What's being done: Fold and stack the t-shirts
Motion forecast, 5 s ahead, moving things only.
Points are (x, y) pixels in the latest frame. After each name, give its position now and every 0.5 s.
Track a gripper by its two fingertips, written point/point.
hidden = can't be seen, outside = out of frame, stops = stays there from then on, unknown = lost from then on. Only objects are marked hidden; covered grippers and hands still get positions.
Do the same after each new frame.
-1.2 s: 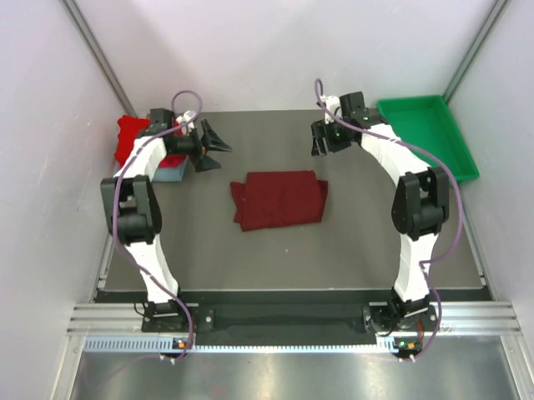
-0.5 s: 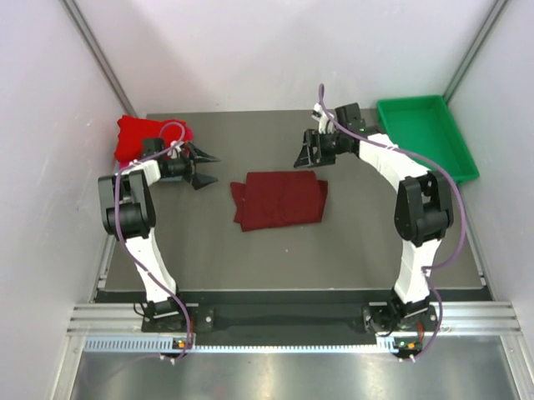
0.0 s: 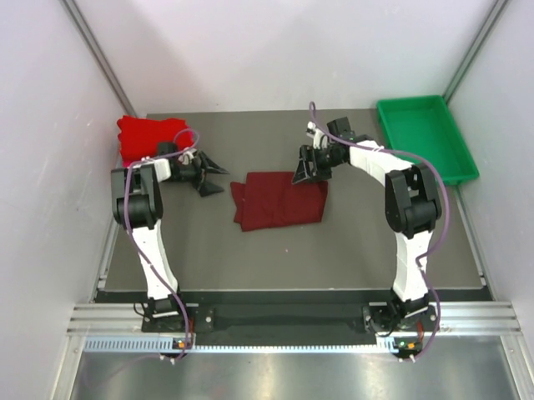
dark red folded t-shirt: (279, 200) (280, 201) (269, 192) (239, 171) (211, 154) (188, 146) (165, 138) (154, 137) (151, 139) (147, 137) (144, 136)
robot's left gripper: (225, 188)/(230, 173) (252, 197)/(260, 186) (256, 195)/(257, 194) (221, 154)/(222, 153) (190, 136)/(193, 136) (157, 114)/(160, 114) (131, 114)/(134, 115) (117, 124)/(119, 124) (125, 129)/(127, 130) (113, 119)/(130, 128) (189, 90)/(216, 100)
robot's right gripper: (293, 182)/(305, 182) (293, 183)/(305, 182) (293, 183)/(305, 183) (306, 160)/(319, 160) (307, 160)/(320, 160) (303, 162)/(316, 161) (298, 164)/(311, 163) (298, 164)/(311, 163) (299, 170)/(312, 168) (298, 170)/(311, 168) (289, 173)/(302, 169)

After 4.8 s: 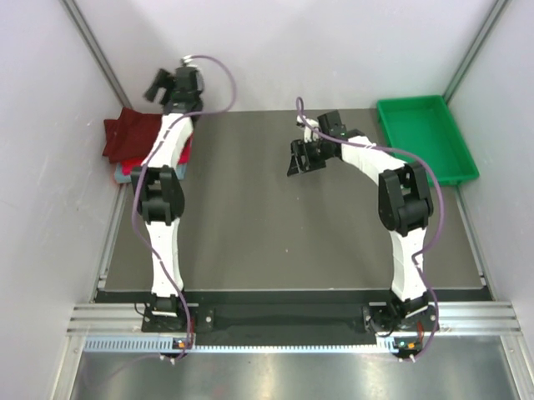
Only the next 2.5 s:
robot's left gripper: (146, 96)/(168, 107) (202, 126)/(228, 126) (164, 78)/(197, 80) (142, 126)/(169, 122) (156, 105)/(185, 104) (212, 115)/(242, 115)
robot's right gripper: (289, 175)/(302, 172) (301, 142)/(320, 138) (345, 62)/(381, 55) (337, 99)/(369, 92) (342, 104)/(375, 99) (355, 119)/(387, 117)

